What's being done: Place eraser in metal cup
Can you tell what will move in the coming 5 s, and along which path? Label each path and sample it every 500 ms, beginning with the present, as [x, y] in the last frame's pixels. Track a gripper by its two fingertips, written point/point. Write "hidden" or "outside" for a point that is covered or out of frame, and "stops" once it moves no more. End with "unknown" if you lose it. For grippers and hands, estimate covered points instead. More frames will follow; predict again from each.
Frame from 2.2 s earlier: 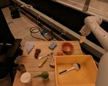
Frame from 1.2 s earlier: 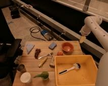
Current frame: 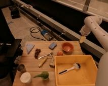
robot's right gripper: [80, 43]/[79, 34] [77, 43]/[74, 33] [69, 46]/[63, 37] [65, 52]/[56, 44] [65, 51]/[56, 44] [63, 50]/[53, 44] [60, 52]/[50, 46] [57, 56]/[48, 51] [57, 56]/[48, 51] [56, 58]/[47, 53] [56, 60]/[47, 55]

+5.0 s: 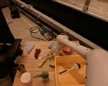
wooden block eraser: [53, 62] [52, 62] [51, 61] [52, 58] [51, 53] [46, 49] [43, 49] [39, 49] [33, 50] [28, 52] [25, 55]
robot's right gripper: [56, 60]/[47, 55] [54, 61]/[49, 57] [52, 59]/[52, 58] [53, 56]/[52, 56] [52, 51]/[52, 50] [45, 47]/[45, 46] [44, 47]/[43, 46] [43, 47]/[42, 46] [33, 48]/[33, 47] [26, 51]/[26, 51] [27, 52]/[26, 51]

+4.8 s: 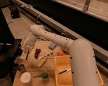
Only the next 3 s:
wooden block eraser: [25, 54] [25, 57] [23, 60] [20, 63] [19, 65] [19, 66] [19, 66]
robot's right gripper: [26, 51]/[25, 51] [27, 54]/[26, 53] [25, 57]/[24, 57] [21, 60]/[20, 60] [20, 63]/[19, 62] [23, 65]/[17, 63] [25, 66]/[15, 62]

